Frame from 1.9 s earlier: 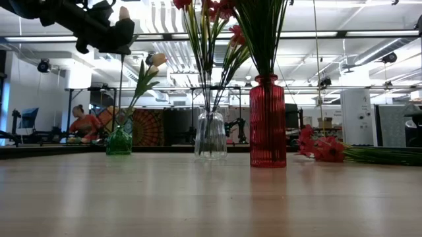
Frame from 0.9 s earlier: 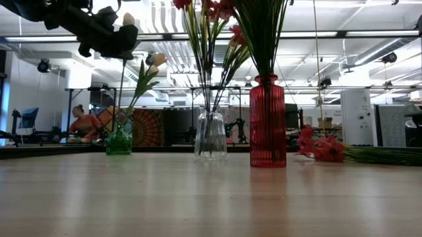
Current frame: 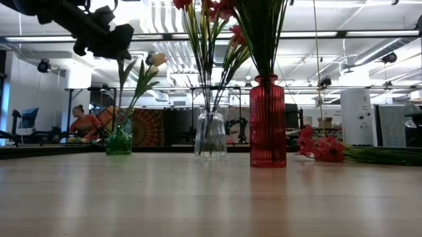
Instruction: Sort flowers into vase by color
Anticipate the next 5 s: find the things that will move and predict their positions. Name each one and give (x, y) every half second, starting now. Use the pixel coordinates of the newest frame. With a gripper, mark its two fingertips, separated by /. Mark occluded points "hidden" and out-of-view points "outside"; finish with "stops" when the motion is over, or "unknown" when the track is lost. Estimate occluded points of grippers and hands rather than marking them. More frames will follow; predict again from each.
peach tulip with green leaves: (121, 86) (119, 86) (116, 86) stops
robot's left gripper: (124, 59)/(130, 58) (117, 60)/(125, 59) (109, 61)/(119, 61) (107, 62)/(119, 61) (97, 60)/(110, 58) (96, 49)/(109, 44) (102, 26)/(113, 14) (118, 28)/(124, 13) (133, 14)/outside (140, 10)/outside outside
robot's right gripper: outside outside outside outside outside outside outside (372, 26)/(373, 38) (419, 101)/outside (412, 130)/(415, 129) (400, 135)/(405, 134)

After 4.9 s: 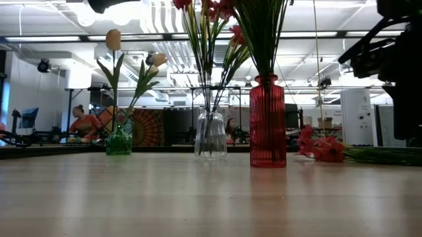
red flower bunch with grassy leaves: (369, 151) (369, 151) (369, 151) (365, 126) (344, 54) (343, 13) hidden hidden hidden hidden hidden
robot's right gripper: (402, 134)/(408, 132) (405, 156)/(410, 151) (400, 165)/(405, 164) (386, 147)/(387, 147) (334, 60)/(335, 60) outside outside outside outside outside outside

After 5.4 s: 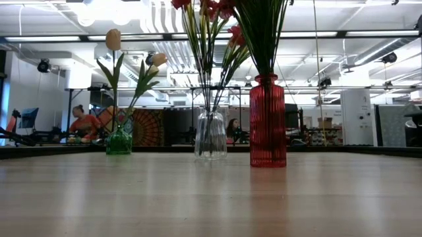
red flower bunch with grassy leaves: hidden hidden hidden hidden hidden (149, 0) (162, 1) (171, 7) (181, 15) (186, 23) (189, 31)
robot's left gripper: outside outside outside outside outside outside outside (179, 1)/(179, 1) (179, 7)/(179, 7) (200, 28)/(200, 28) (202, 36)/(202, 36)

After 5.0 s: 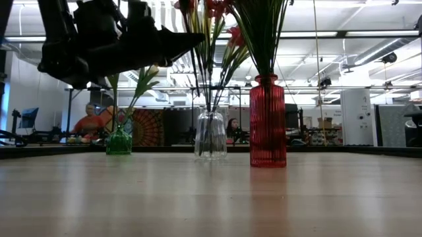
red flower bunch with grassy leaves: (189, 31) (189, 32) (198, 38) (199, 40) (199, 41) (199, 43) (199, 44) (198, 48) (192, 52) (183, 55) (177, 57)
robot's left gripper: (202, 36)/(202, 36) (202, 35)/(202, 35) (211, 41)/(211, 41) (211, 43)/(211, 43) (211, 47)/(211, 47) (211, 49)/(211, 49) (212, 52)/(212, 52) (212, 54)/(212, 54) (212, 60)/(213, 59) (212, 68)/(213, 66) (208, 74)/(209, 71)

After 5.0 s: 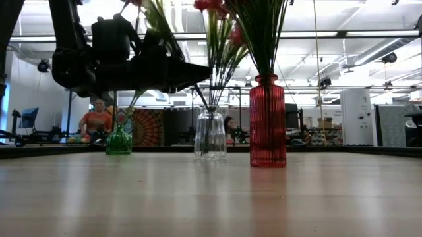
red flower bunch with grassy leaves: (177, 57) (176, 57) (176, 57) (176, 57) (178, 57) (179, 56) (183, 56) (190, 56) stops
clear ribbed glass vase: (210, 136) (210, 136) (210, 136) (210, 136) (210, 136) (210, 136) (213, 135) (218, 135) stops
robot's left gripper: (208, 74)/(209, 71) (205, 78)/(206, 74) (195, 80)/(194, 75) (182, 67)/(180, 60) (185, 58)/(182, 52) (184, 57)/(183, 54) (191, 58)/(191, 55) (200, 62)/(200, 60) stops
robot's right gripper: outside outside outside outside outside outside (296, 3)/(300, 12) (306, 14)/(310, 22) (311, 26)/(316, 34) (300, 79)/(305, 84) (274, 96)/(277, 100)

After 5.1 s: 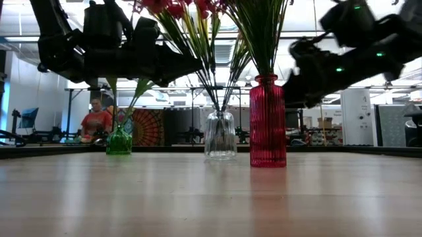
robot's left gripper: (201, 65)/(201, 63) (201, 66)/(201, 65) (206, 70)/(206, 68) (204, 76)/(205, 73) (203, 84)/(204, 79) (194, 101)/(195, 97) (182, 111)/(183, 106) (174, 121)/(173, 115) (170, 109)/(162, 97) (127, 130)/(118, 111) (76, 150)/(64, 126)
robot's right gripper: (265, 100)/(268, 104) (253, 110)/(255, 114) (258, 111)/(260, 114) (280, 99)/(283, 103) (294, 90)/(297, 96) stops

